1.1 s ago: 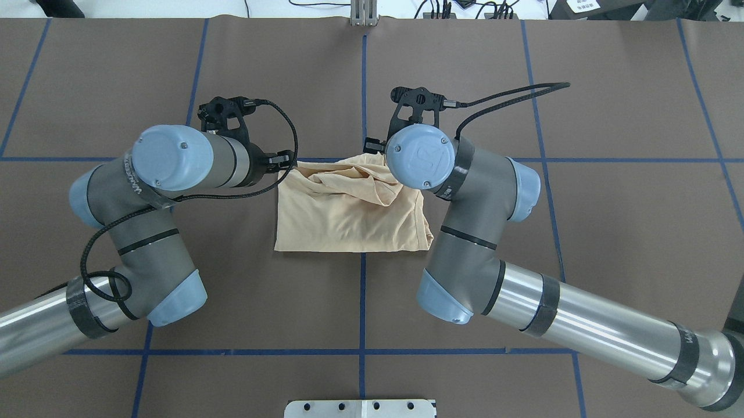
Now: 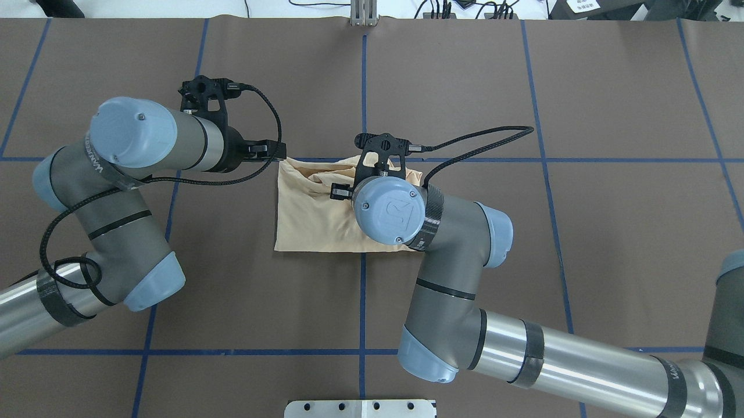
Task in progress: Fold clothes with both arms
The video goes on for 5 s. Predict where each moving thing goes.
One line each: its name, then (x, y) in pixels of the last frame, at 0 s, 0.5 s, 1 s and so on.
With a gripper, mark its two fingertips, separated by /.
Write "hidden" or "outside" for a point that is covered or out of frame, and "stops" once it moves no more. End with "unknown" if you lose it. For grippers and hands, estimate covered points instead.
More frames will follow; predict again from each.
robot's left gripper: (239, 156)/(281, 155) (239, 157)/(281, 155) (239, 157)/(281, 155) (233, 151)/(276, 150) (134, 132)/(182, 144) outside outside outside outside outside outside
robot's right gripper: (366, 186)/(368, 187) (388, 150)/(389, 150) (363, 125)/(379, 126) (355, 113)/(398, 117) (453, 113)/(501, 110) (637, 117)/(687, 105) outside outside outside outside outside

